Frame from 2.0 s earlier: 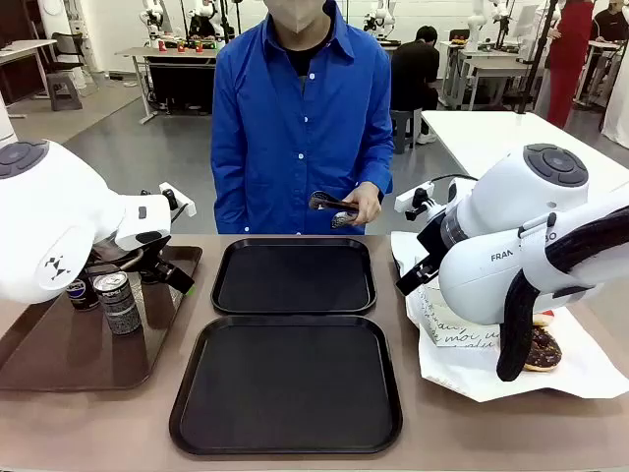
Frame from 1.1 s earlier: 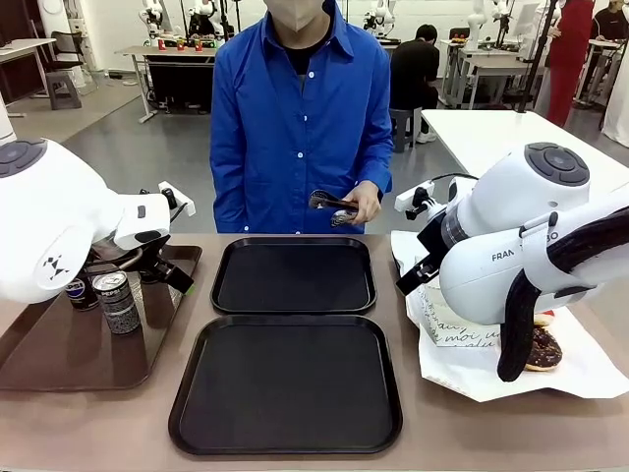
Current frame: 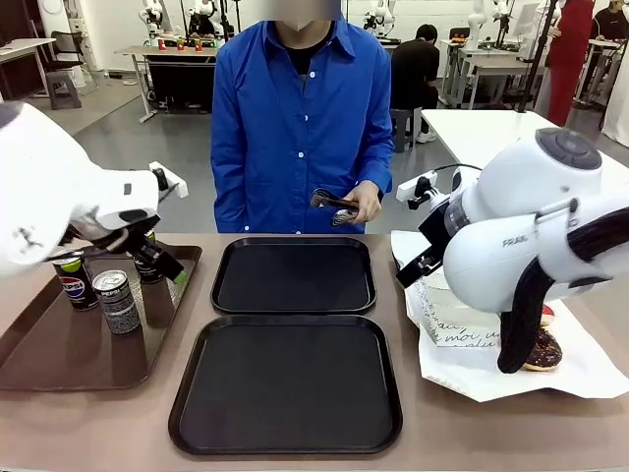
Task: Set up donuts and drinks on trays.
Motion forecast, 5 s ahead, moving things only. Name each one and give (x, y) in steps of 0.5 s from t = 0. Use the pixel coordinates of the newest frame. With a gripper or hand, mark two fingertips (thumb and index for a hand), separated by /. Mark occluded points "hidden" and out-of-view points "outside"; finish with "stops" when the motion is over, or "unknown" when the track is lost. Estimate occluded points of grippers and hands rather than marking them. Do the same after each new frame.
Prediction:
chocolate-glazed donut: hidden (502, 271) (502, 271) (502, 271) (502, 271) (502, 271) (502, 271) (500, 271) (498, 270) (498, 250) (500, 218)
hand on the left: outside outside outside outside outside outside outside outside (248, 237)/(240, 246) (301, 234)/(296, 244) (390, 229)/(389, 242)
hand on the right: (343, 201)/(353, 221) (343, 200)/(353, 221) (343, 200)/(353, 221) (343, 201)/(353, 222) (343, 202)/(353, 223) (345, 202)/(355, 224) (383, 198)/(392, 218) (450, 205)/(461, 224) (516, 213)/(530, 231) (523, 210)/(539, 221) (490, 201)/(508, 202)
robot's left gripper: (180, 279)/(148, 257) (122, 294)/(95, 267) (123, 293)/(96, 268) (76, 232)/(66, 251) outside outside stops
robot's right gripper: (436, 262)/(402, 283) (507, 266)/(469, 289) (530, 265)/(491, 287) (602, 269)/(576, 243) outside outside outside stops

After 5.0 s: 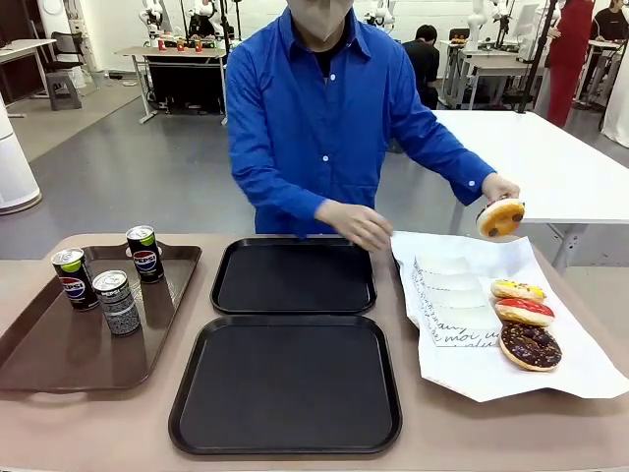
chocolate-glazed donut: (500, 218) (433, 212) (365, 206) (298, 200) (298, 210) (326, 252) (343, 279) stops
white paper box with script: (444, 273) (392, 257) (341, 241) (289, 225) (295, 228) (323, 265) (341, 289) stops
hand on the left: (390, 229)/(389, 242) (351, 221)/(349, 234) (311, 213)/(309, 226) (271, 205)/(269, 218) (275, 209)/(276, 220) (302, 249)/(306, 261) (304, 265)/(301, 279) (249, 225)/(245, 233) outside outside outside
hand on the right: (490, 201)/(508, 202) (447, 198)/(459, 203) (404, 195)/(409, 204) (361, 193)/(360, 205) (366, 186)/(368, 205) (375, 182)/(382, 202) (374, 182)/(383, 201) (360, 185)/(368, 205) (346, 186)/(355, 206) (352, 187)/(359, 207) (407, 193)/(420, 211)
robot's left gripper: outside outside (69, 200)/(28, 209) (109, 258)/(64, 250) (111, 264)/(66, 256) (113, 267)/(65, 260) (119, 279)/(64, 278) (133, 278)/(81, 278) (141, 289)/(92, 289) (134, 297)/(104, 296) (133, 297)/(104, 296)

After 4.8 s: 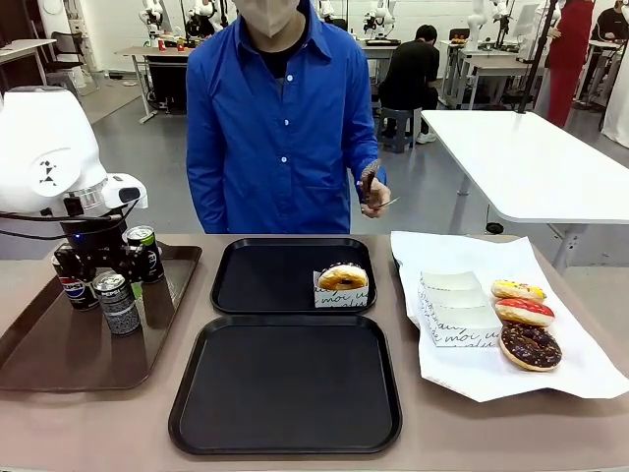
yellow-glazed donut: (518, 291) (518, 291) (518, 291) (516, 289) (505, 255) (487, 201) (442, 182) (389, 172) (315, 179) (274, 198) (274, 196)
white paper box with script: (451, 289) (451, 289) (451, 289) (451, 289) (451, 289) (451, 289) (386, 266) (304, 238) (274, 222) (274, 220) (275, 211)
silver patterned can: (117, 303) (102, 299) (65, 283) (45, 275) (87, 265) (156, 246) (150, 251) (126, 262) (77, 281) (73, 275) (109, 257)
hand on the left: outside outside outside (244, 231)/(234, 237) (305, 242)/(301, 250) (408, 260)/(412, 272) (368, 243)/(368, 253) (293, 217)/(286, 225) (262, 201)/(255, 213) (258, 196)/(255, 213) (257, 190)/(257, 205)
hand on the right: (360, 187)/(368, 207) (478, 203)/(498, 215) (549, 225)/(566, 239) (560, 230)/(574, 246) (526, 215)/(541, 227) (473, 196)/(488, 203) (440, 190)/(452, 200) (411, 187)/(419, 203) (366, 185)/(366, 198) (336, 185)/(334, 196) (345, 179)/(343, 192)
robot's left gripper: (125, 298)/(115, 297) (128, 296)/(99, 294) (84, 277)/(50, 271) (62, 267)/(28, 262) (91, 254)/(59, 247) (172, 237)/(144, 230) (229, 236)/(204, 230) (197, 250)/(172, 241) (61, 293)/(35, 282) (85, 275)/(59, 267) (124, 252)/(100, 244)

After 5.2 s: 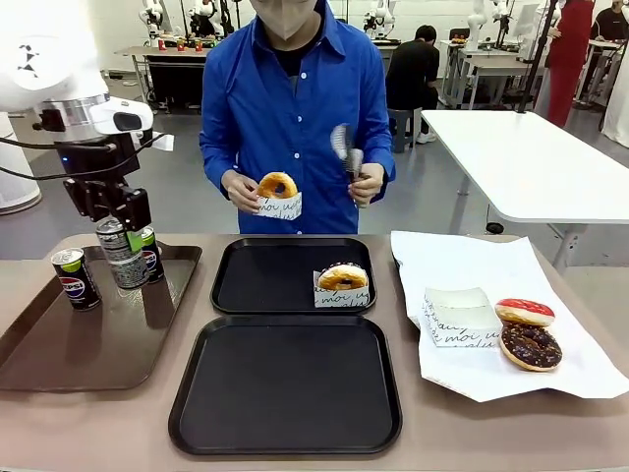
yellow-glazed donut: (277, 190) (316, 222) (341, 249) stops
red-glazed donut: (524, 313) (524, 313) (524, 313) (524, 313) (524, 313) (524, 313) (524, 313) (524, 313) (524, 313) (523, 312) (518, 300)
white paper box with script: (277, 205) (318, 237) (340, 258) stops
silver patterned can: (123, 253) (141, 249) (203, 243) (230, 250) (236, 264) stops
hand on the left: (258, 187)/(259, 200) (294, 225)/(302, 237) (317, 247)/(325, 260) (281, 219)/(275, 225) outside outside outside outside outside outside outside
hand on the right: (355, 175)/(351, 188) (374, 164)/(375, 183) (376, 162)/(378, 181) (366, 166)/(369, 186) (353, 165)/(355, 184) (349, 166)/(352, 186) (406, 180)/(417, 197) (478, 198)/(498, 210) (557, 221)/(583, 237) (573, 248)/(590, 272) (560, 247)/(576, 267)
robot's left gripper: (137, 249)/(113, 241) (156, 244)/(132, 237) (217, 241)/(194, 232) (247, 248)/(225, 239) (252, 263)/(228, 253) (257, 265)/(223, 251) (241, 249)/(204, 234) (222, 252)/(180, 238) (226, 251)/(186, 238) (221, 242)/(180, 230) (123, 209)/(77, 210)

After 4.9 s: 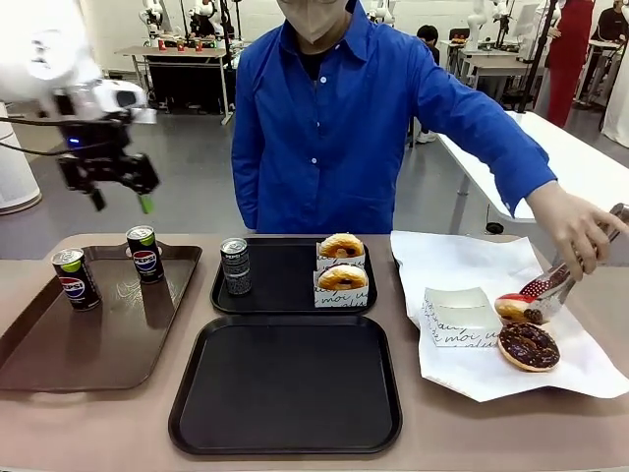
red-glazed donut: (522, 310) (503, 259) (467, 200) (458, 187) (451, 178) (440, 170) (391, 147) (299, 160) (287, 181) (287, 182) (282, 171)
white paper box with script: (457, 306) (457, 306) (457, 306) (457, 306) (452, 301) (419, 279) (298, 216) (284, 205) (286, 208) (288, 199) (286, 188)
black and green Pepsi can: (77, 280) (77, 280) (77, 280) (77, 280) (77, 280) (77, 280) (77, 280) (77, 280) (75, 280) (50, 262) (34, 264)
hand on the left: outside outside (250, 233)/(240, 242) (352, 244)/(350, 255) (415, 259)/(416, 273) (396, 264)/(393, 281) (284, 196)/(278, 210) (268, 184)/(266, 197) (268, 183)/(267, 197) (271, 178)/(270, 190) (263, 170)/(265, 181)
hand on the right: (564, 256)/(579, 278) (545, 212)/(565, 224) (453, 202)/(470, 211) (439, 199)/(451, 209) (429, 197)/(437, 207) (421, 194)/(429, 206) (395, 183)/(404, 197) (358, 174)/(354, 186) (348, 171)/(346, 182) (344, 164)/(347, 172) (359, 171)/(361, 185)
robot's left gripper: (143, 211)/(98, 210) (86, 217)/(37, 221) (86, 218)/(37, 222) (84, 227)/(34, 229) (90, 247)/(43, 247) (96, 256)/(50, 256) (97, 268)/(51, 268) (90, 276)/(62, 276) (89, 277)/(62, 278) (72, 256)/(42, 256) (33, 263)/outside

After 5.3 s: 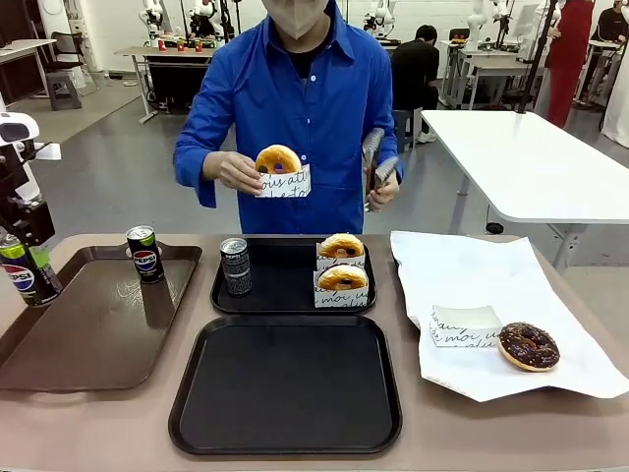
red-glazed donut: (278, 164) (314, 279) (343, 377) (348, 394) stops
white paper box with script: (283, 181) (319, 302) (341, 391) (345, 405) stops
white paper box with script: (466, 326) (466, 326) (466, 326) (466, 326) (466, 326) (466, 326) (466, 326) (466, 326) (464, 324) (404, 300) (316, 270)
black and green Pepsi can: (27, 269) (54, 266) (112, 291) (86, 306) (54, 308) (32, 306) (93, 292) (174, 293) (211, 309) (221, 318) (219, 324)
hand on the left: (257, 164)/(260, 176) (286, 271)/(289, 295) (311, 363)/(312, 395) (278, 267)/(283, 287) (245, 219)/(246, 230) (220, 233)/(213, 240) (241, 228)/(232, 239) (343, 224)/(352, 237) (435, 306)/(444, 321) (385, 284)/(384, 304) (304, 246)/(293, 269)
hand on the right: (371, 177)/(371, 197) (363, 180)/(362, 200) (365, 178)/(365, 197) (364, 177)/(364, 197) (358, 176)/(358, 195) (350, 173)/(349, 193) (350, 175)/(347, 196) (372, 172)/(369, 194) (387, 169)/(381, 192) (408, 179)/(401, 202) (435, 193)/(429, 216)
robot's left gripper: (41, 265)/(9, 264) (63, 264)/(34, 260) (128, 296)/(108, 283) (129, 310)/(115, 292) (37, 316)/(25, 293) (38, 316)/(27, 292) (102, 303)/(91, 279) (182, 296)/(171, 274) (217, 315)/(206, 295) (232, 326)/(221, 306) (180, 313)/(169, 293)

